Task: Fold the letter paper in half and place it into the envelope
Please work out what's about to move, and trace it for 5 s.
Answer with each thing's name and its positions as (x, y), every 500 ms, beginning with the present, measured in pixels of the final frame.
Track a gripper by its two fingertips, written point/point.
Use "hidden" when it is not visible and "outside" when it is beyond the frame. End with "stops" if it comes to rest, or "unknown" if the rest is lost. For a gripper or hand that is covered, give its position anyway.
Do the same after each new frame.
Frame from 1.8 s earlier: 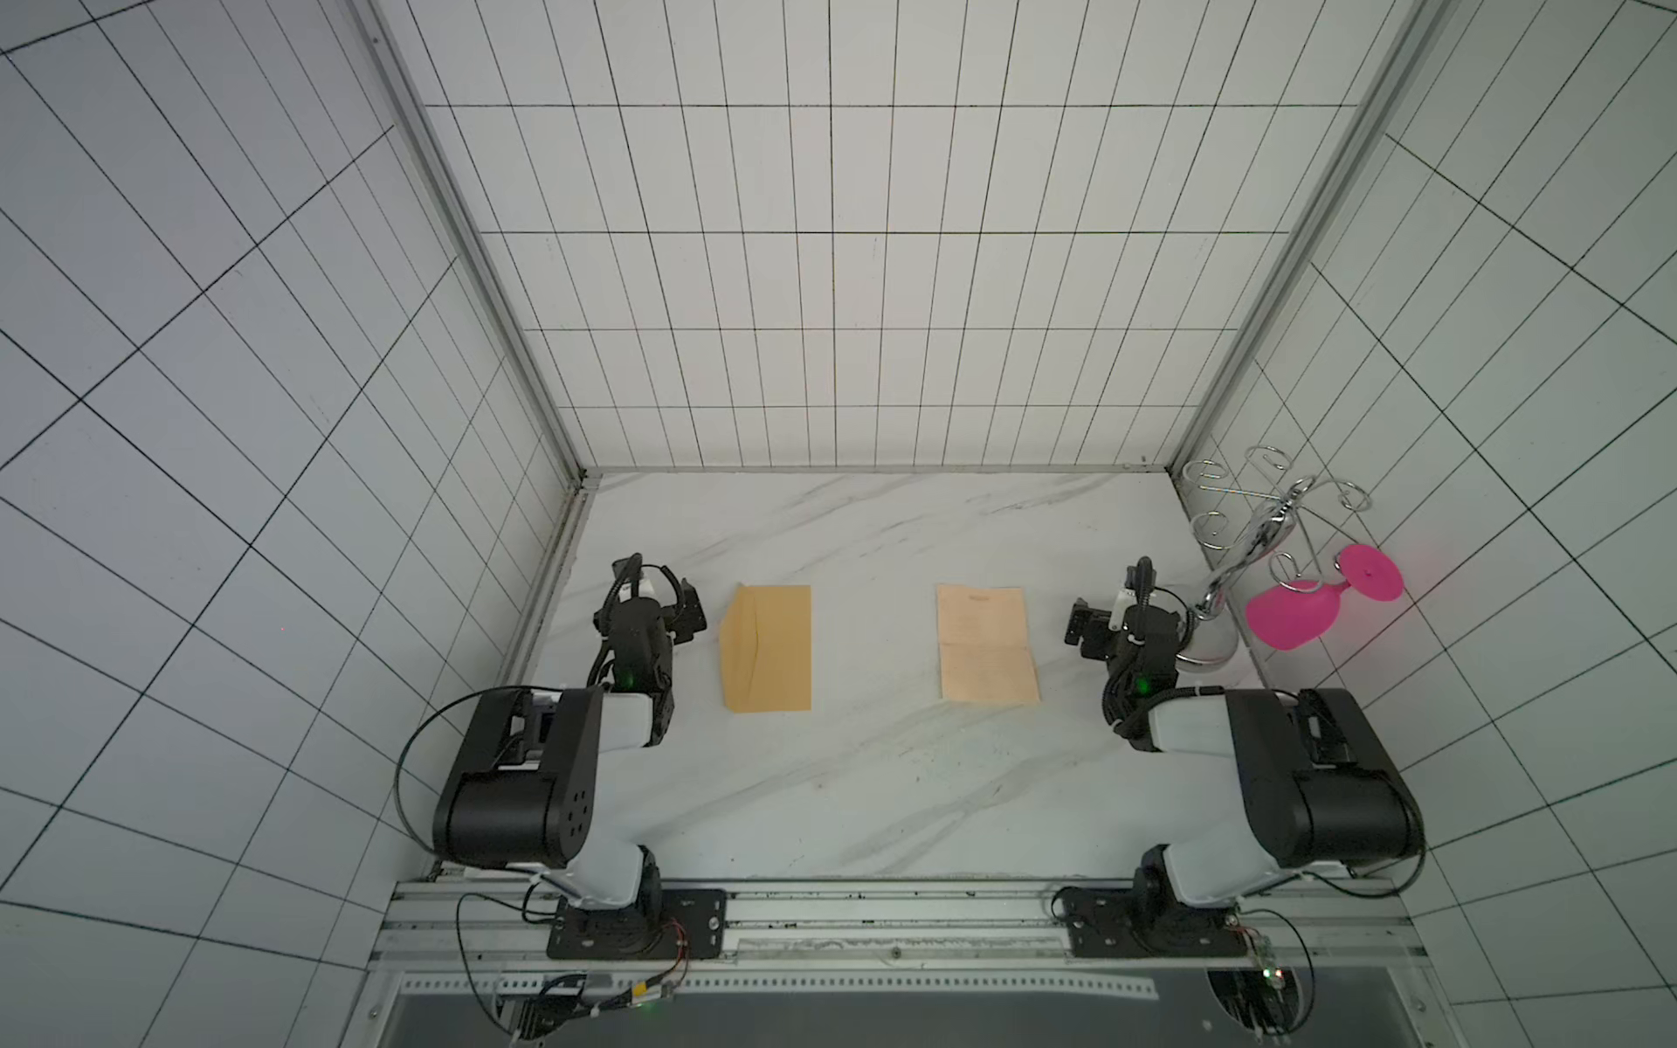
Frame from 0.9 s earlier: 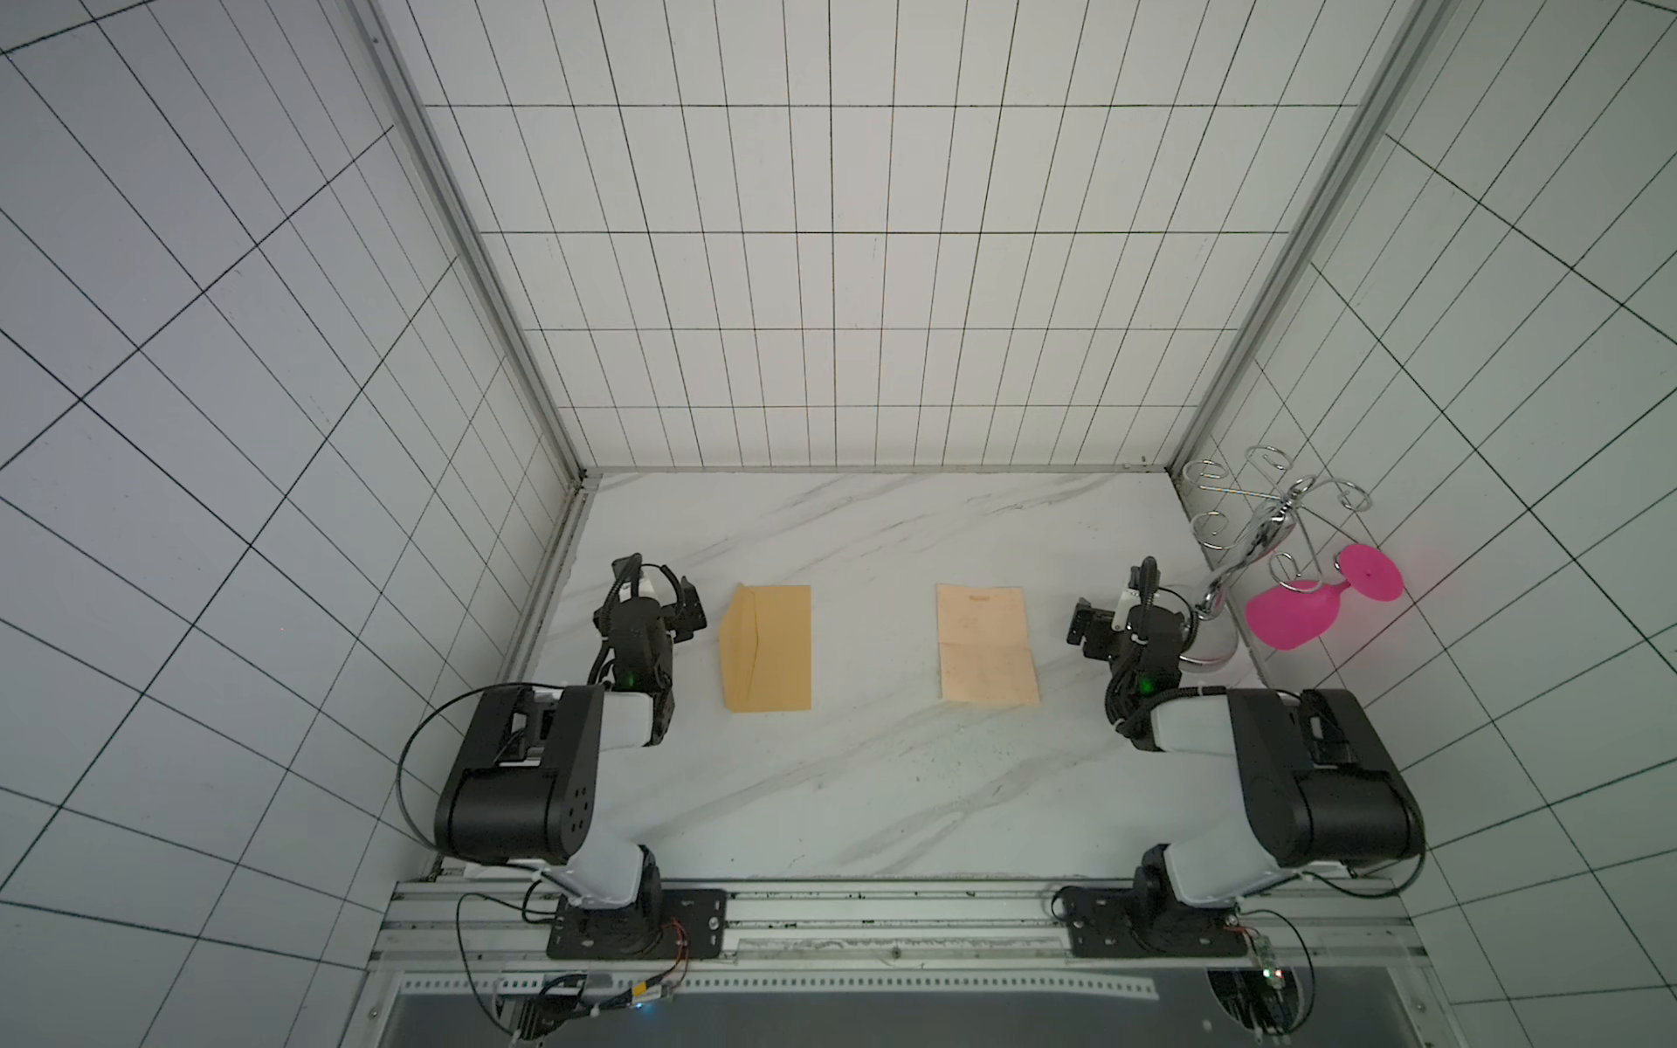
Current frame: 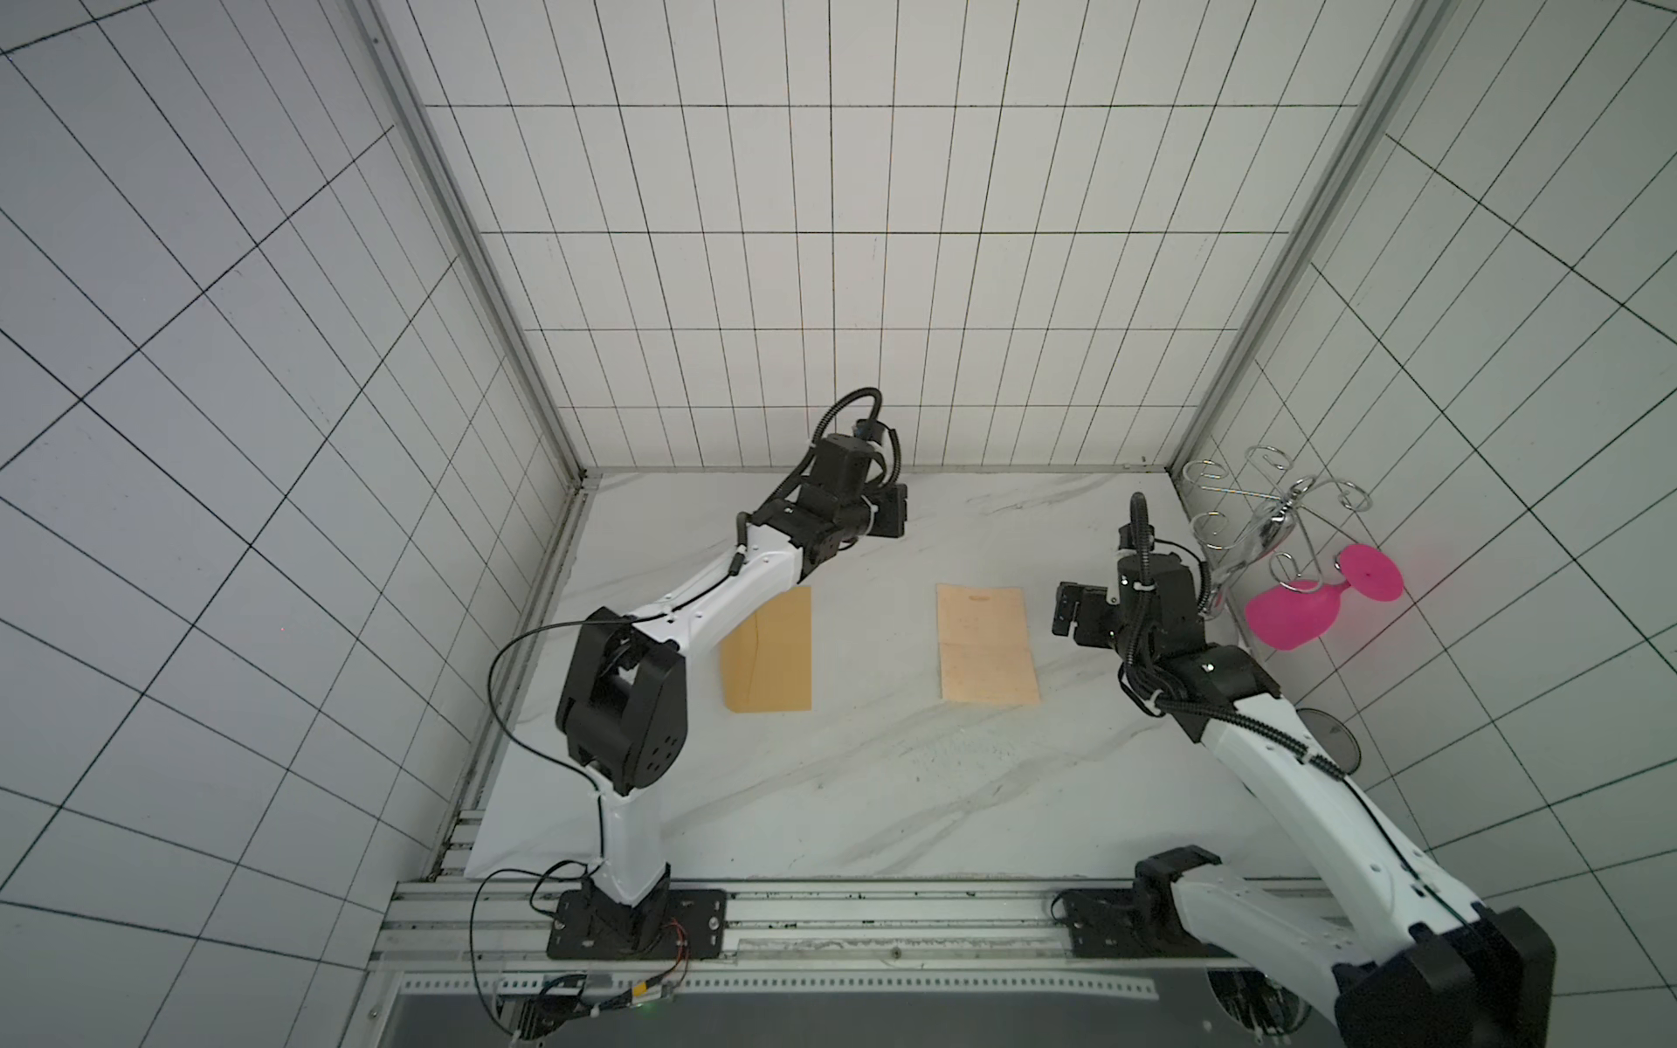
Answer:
cream letter paper: (985, 645) (985, 645) (985, 645) (984, 646) (981, 647) (979, 648) (977, 650) (974, 660) (950, 679) (935, 716) (926, 737)
robot's left gripper: (902, 500)/(903, 500) (963, 613)/(977, 614) (948, 621)/(984, 621) (946, 620)/(981, 622) (943, 623)/(977, 626) (942, 624)/(975, 629) (942, 626)/(973, 631) (918, 625)/(964, 634) (813, 551)/(860, 542) (797, 590)/(844, 582) (788, 593)/(836, 586)
robot's right gripper: (1064, 589)/(1137, 598) (1057, 618)/(1129, 627) (1064, 638)/(1139, 637) (1052, 677)/(1105, 634) (1042, 763)/(1050, 692) (995, 735)/(994, 682) (981, 705)/(981, 701) (980, 719)/(980, 717) (962, 732)/(962, 730) (925, 762)/(926, 760) (924, 740)/(924, 739)

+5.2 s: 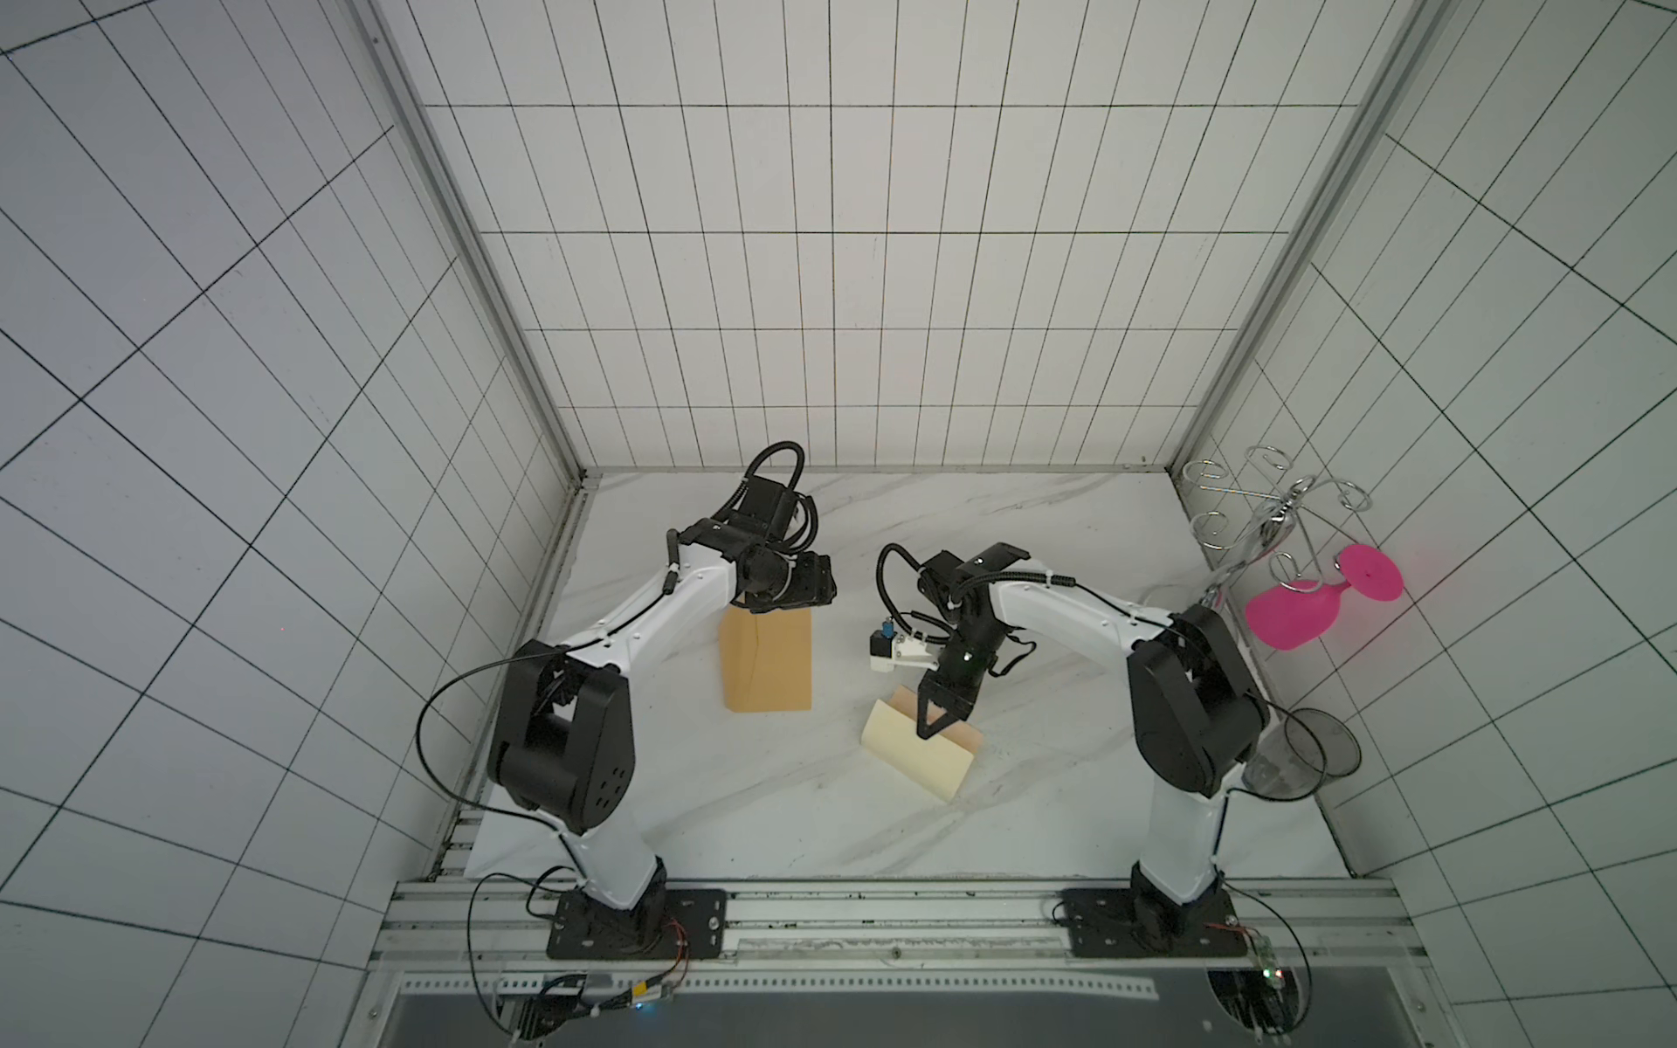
robot's left gripper: (791, 598)/(835, 592) (827, 629)/(845, 629) (864, 688)/(864, 688) (875, 736)/(876, 736) (871, 748)/(872, 749) (872, 753)/(873, 753) (881, 735)/(882, 735) (872, 739)/(873, 739) (874, 740)/(875, 740) (878, 732)/(879, 733) (880, 723)/(880, 723)
robot's right gripper: (924, 736)/(924, 735) (928, 726)/(929, 725) (935, 720)/(936, 719) (938, 723)/(939, 722) (940, 722)/(940, 721) (942, 720)/(943, 719) (943, 719)/(944, 718) (946, 719)/(947, 718) (939, 718)/(956, 702) (945, 702)/(947, 700) (947, 696)/(949, 695)

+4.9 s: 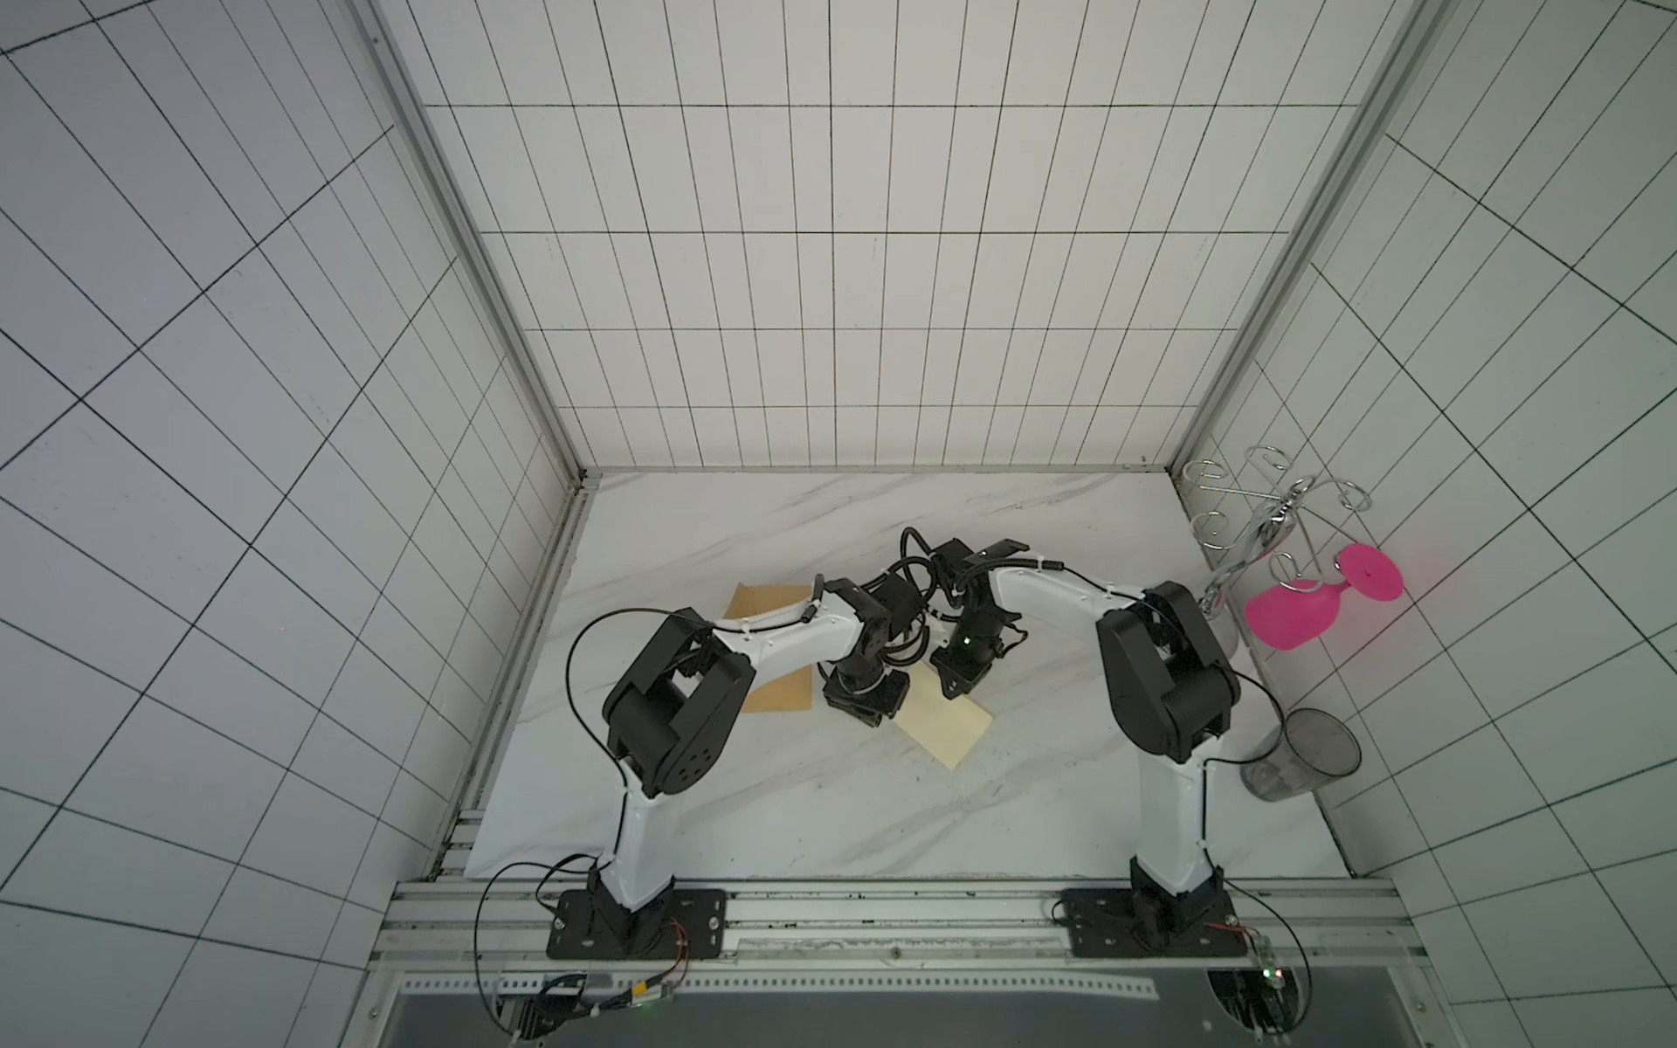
robot's right gripper: (945, 697)/(947, 695) (940, 701)/(941, 700) (930, 707)/(931, 706) (937, 708)/(938, 707) (925, 716)/(949, 706) (934, 706)/(960, 694) (945, 674)/(971, 662) (978, 615)/(980, 615) (933, 685)/(935, 686) (904, 693)/(905, 694) (900, 701)/(901, 702)

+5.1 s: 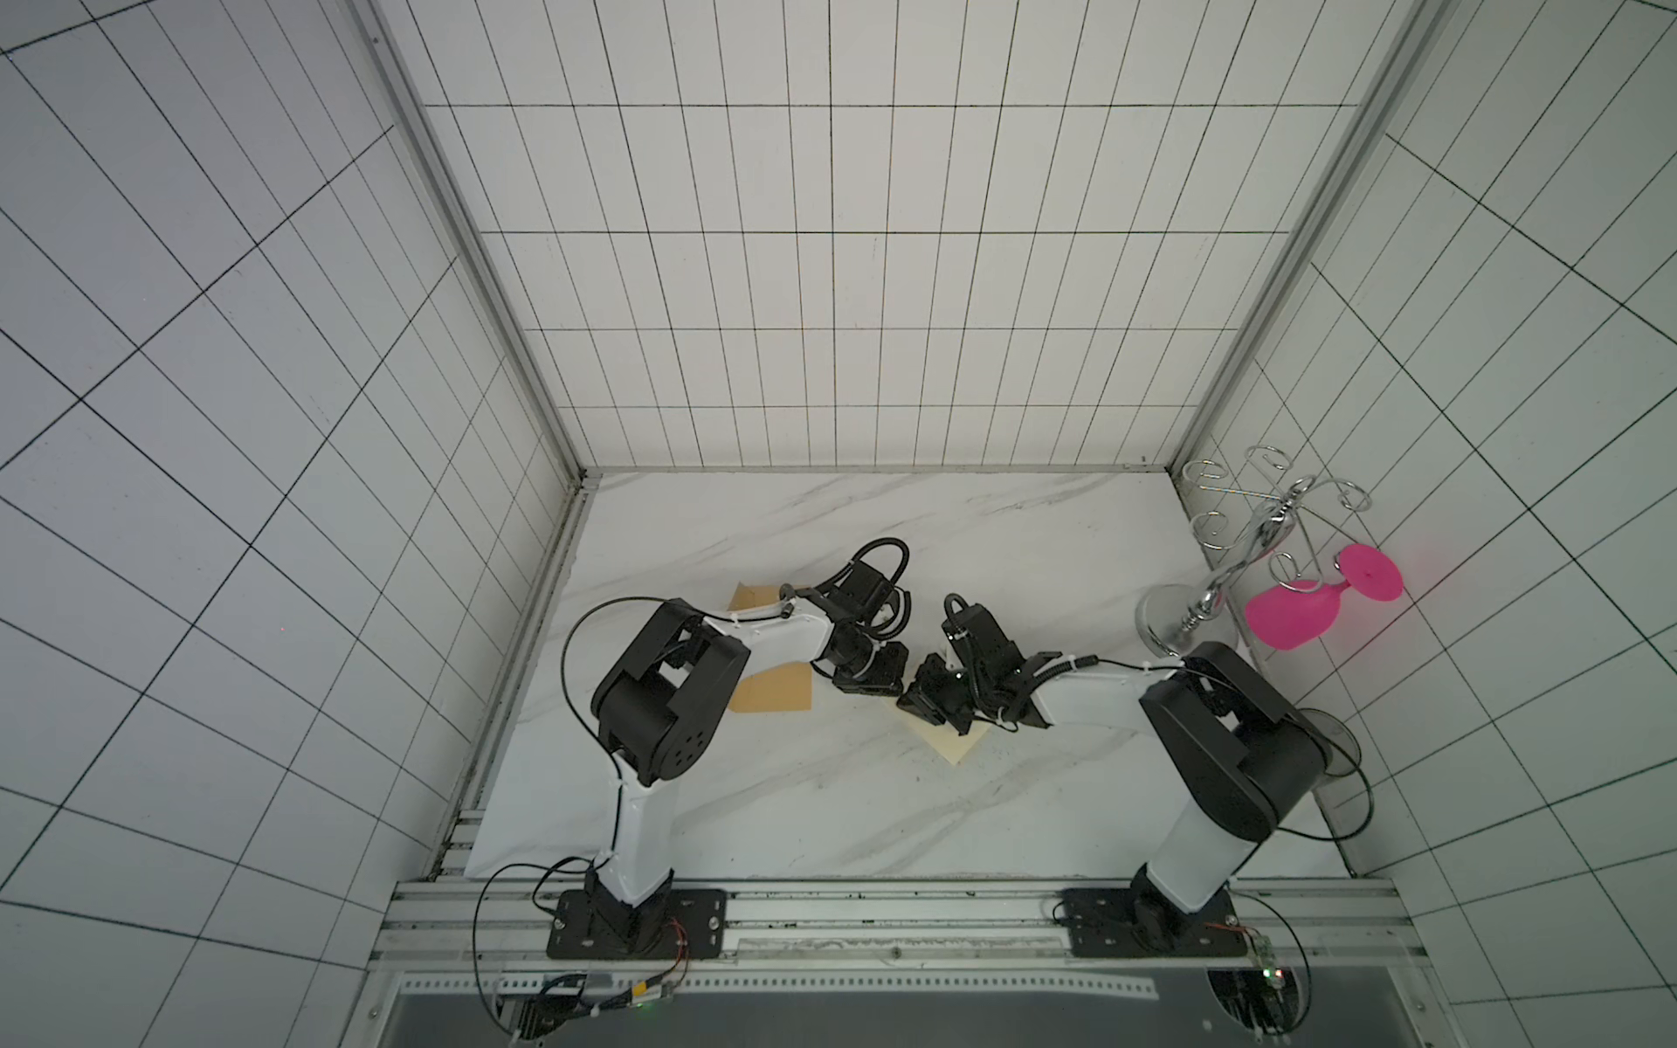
cream letter paper: (943, 707) (943, 707) (943, 707) (943, 707) (943, 707) (943, 707) (935, 715) (917, 739) stops
robot's left gripper: (896, 698)/(896, 698) (896, 698)/(896, 698) (896, 698)/(896, 698) (895, 698)/(896, 698) (895, 698)/(896, 698) (896, 697)/(896, 697) (891, 717)/(892, 717) (882, 697)/(883, 697) (904, 673)/(905, 673) (890, 694)/(891, 694) (858, 709)/(859, 709)
robot's right gripper: (898, 703)/(899, 704) (906, 721)/(907, 722) (916, 732)/(918, 733) (927, 740)/(929, 741) (948, 751)/(949, 752) (949, 760)/(951, 762) (992, 710)/(993, 712) (990, 697)/(992, 698) (958, 785)/(969, 789) (944, 788)/(953, 790) (952, 728)/(980, 737)

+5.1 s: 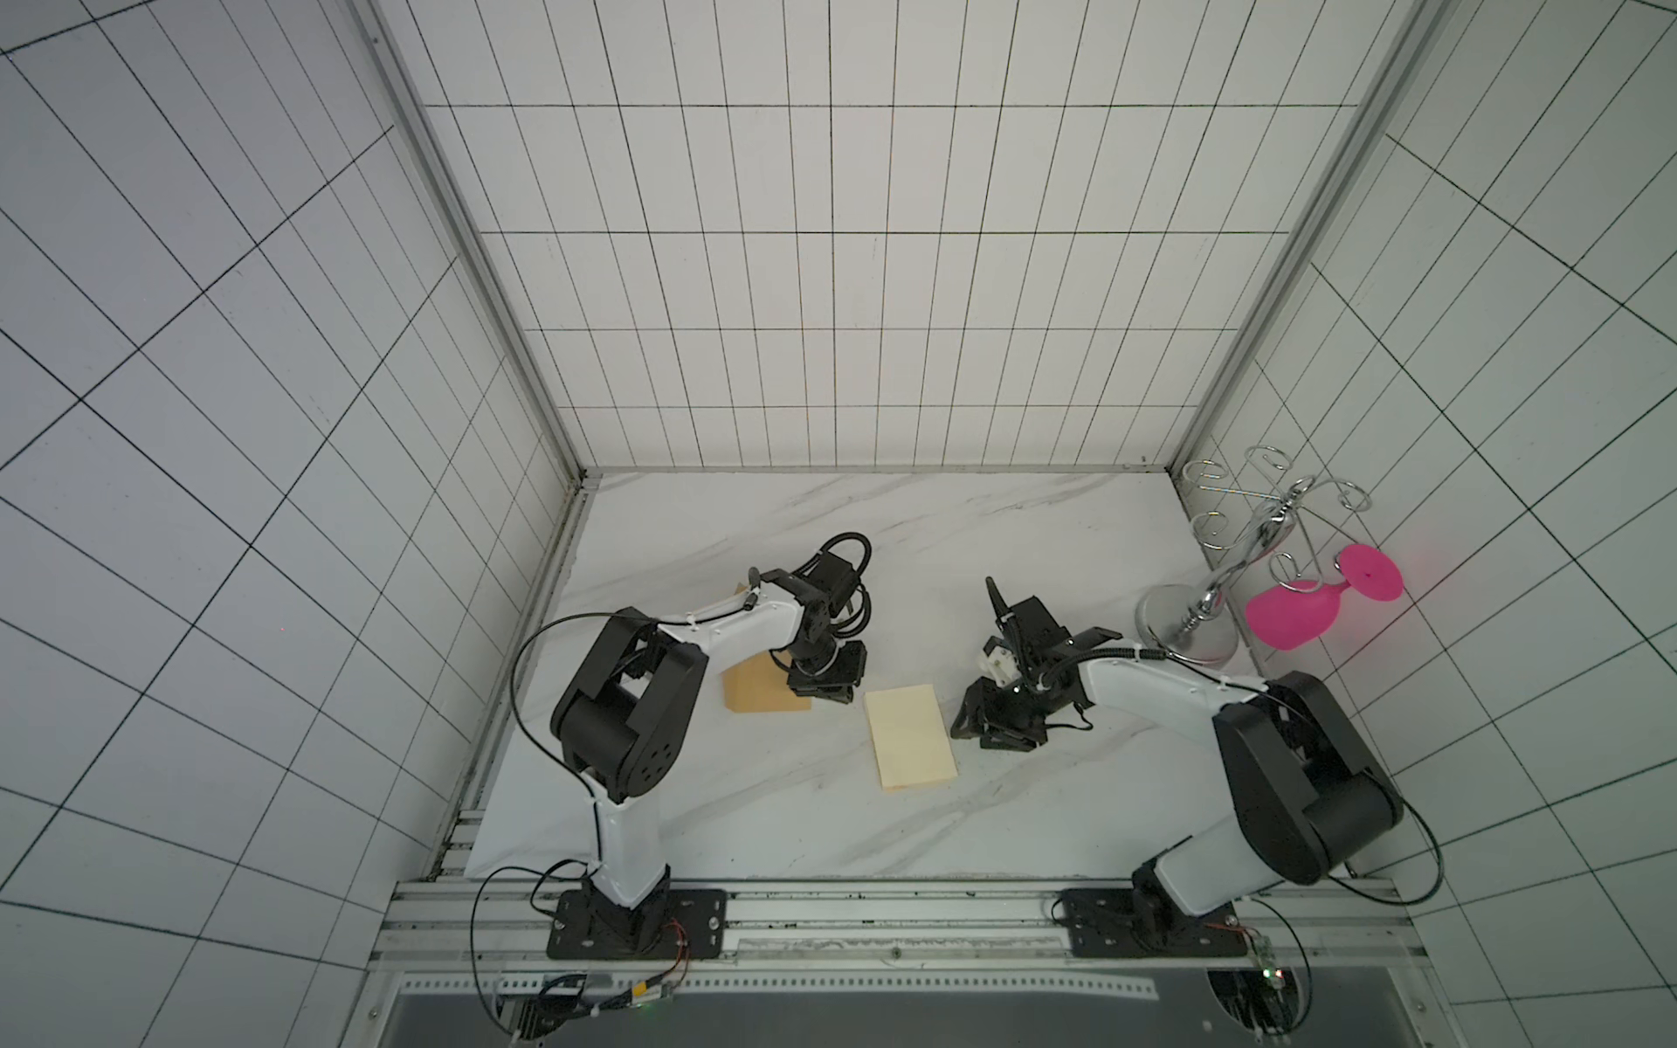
cream letter paper: (909, 736) (912, 736) (914, 736) (914, 736) (914, 736) (922, 731) (944, 676) (949, 646) (949, 650) (935, 649) (912, 703)
brown envelope: (768, 647) (768, 647) (768, 647) (768, 647) (768, 647) (768, 647) (768, 647) (767, 644) (765, 639) (799, 647) (865, 703)
robot's left gripper: (852, 700)/(853, 700) (893, 736)/(894, 736) (883, 745)/(884, 745) (883, 746)/(883, 746) (882, 745)/(883, 745) (866, 734)/(892, 737) (692, 615)/(743, 596) (698, 654)/(729, 639) (721, 651)/(722, 650) (759, 629)/(760, 629) (844, 675)/(844, 675)
robot's right gripper: (952, 733)/(982, 744) (938, 739)/(961, 751) (922, 738)/(940, 750) (914, 734)/(927, 743) (921, 733)/(930, 739) (933, 733)/(934, 734) (963, 661)/(965, 661) (959, 648)/(961, 649) (961, 648)/(962, 649) (957, 610)/(958, 609) (938, 713)/(937, 711)

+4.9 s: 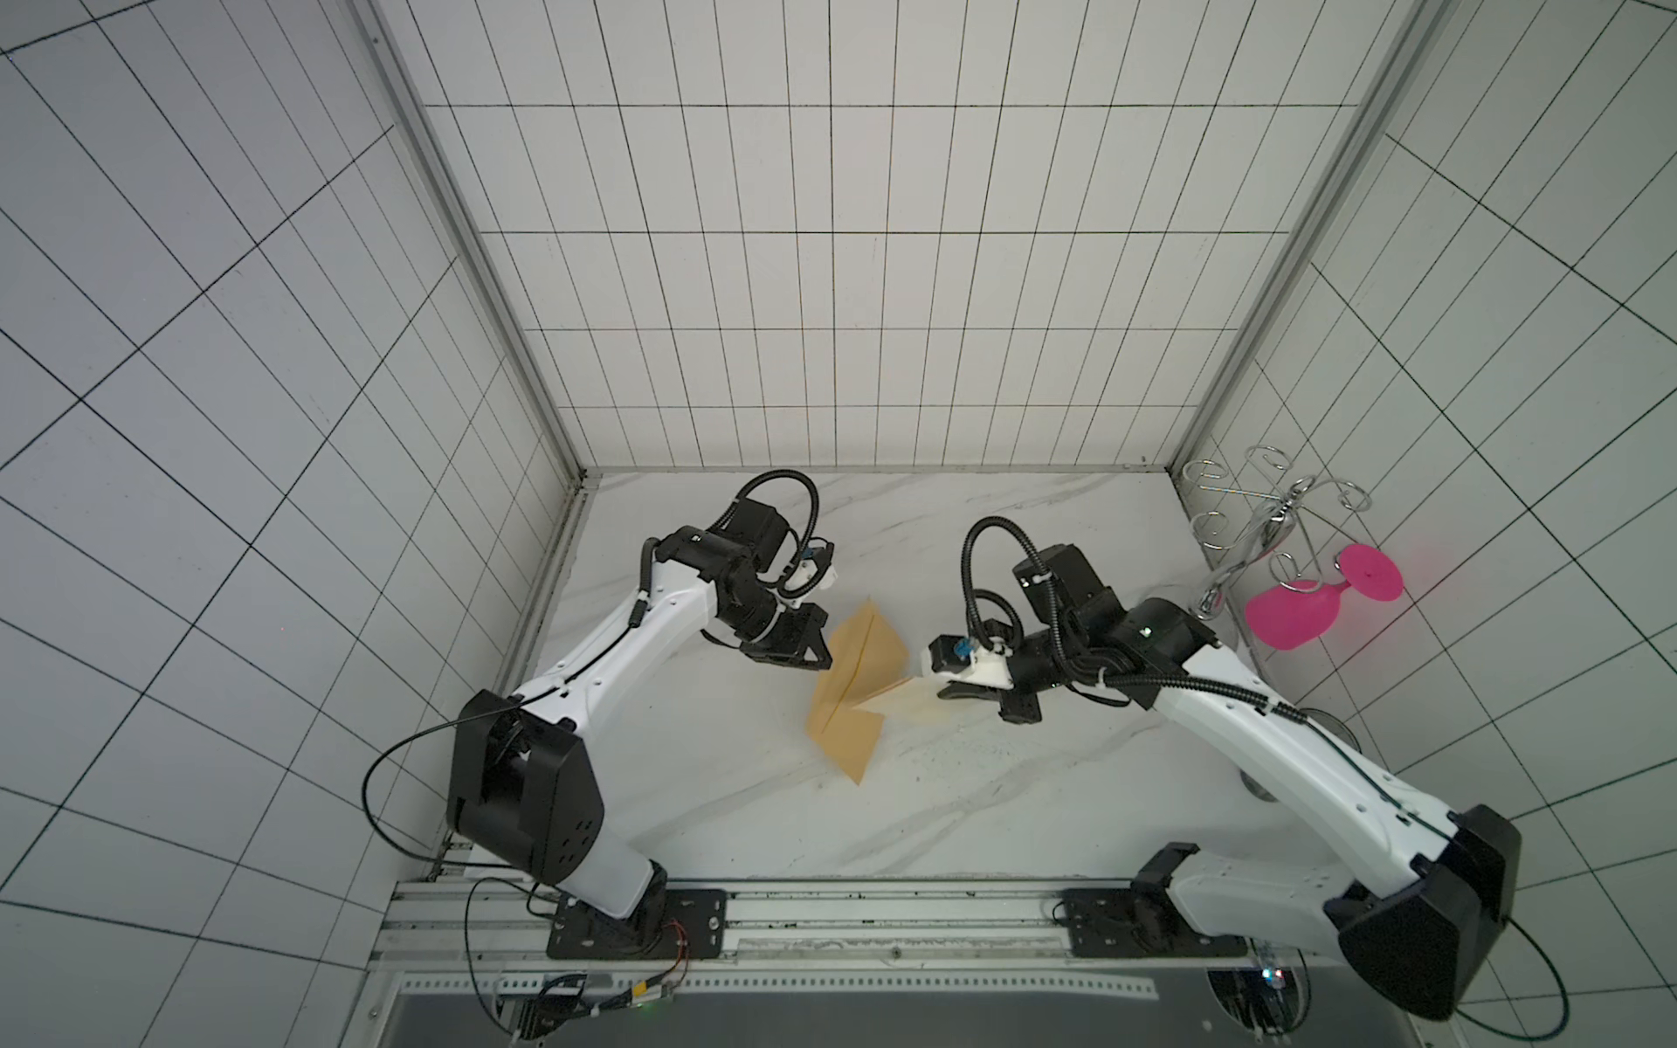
cream letter paper: (912, 694) (912, 739) (904, 757) (896, 755) (891, 755) (891, 755) (878, 761) stops
brown envelope: (857, 689) (896, 760) (891, 768) (883, 768) (880, 768) stops
robot's left gripper: (828, 664)/(829, 664) (870, 723)/(870, 723) (871, 730)/(871, 731) (876, 732)/(876, 732) (877, 738)/(877, 738) stops
robot's right gripper: (941, 692)/(940, 690) (933, 725)/(932, 723) (912, 738)/(911, 736) (902, 729)/(900, 727) (904, 720)/(903, 719) (902, 729)/(901, 727) (894, 743)/(893, 741) (899, 751)/(887, 732) (899, 746)/(890, 732) (892, 748)/(891, 746) (890, 753)/(889, 751)

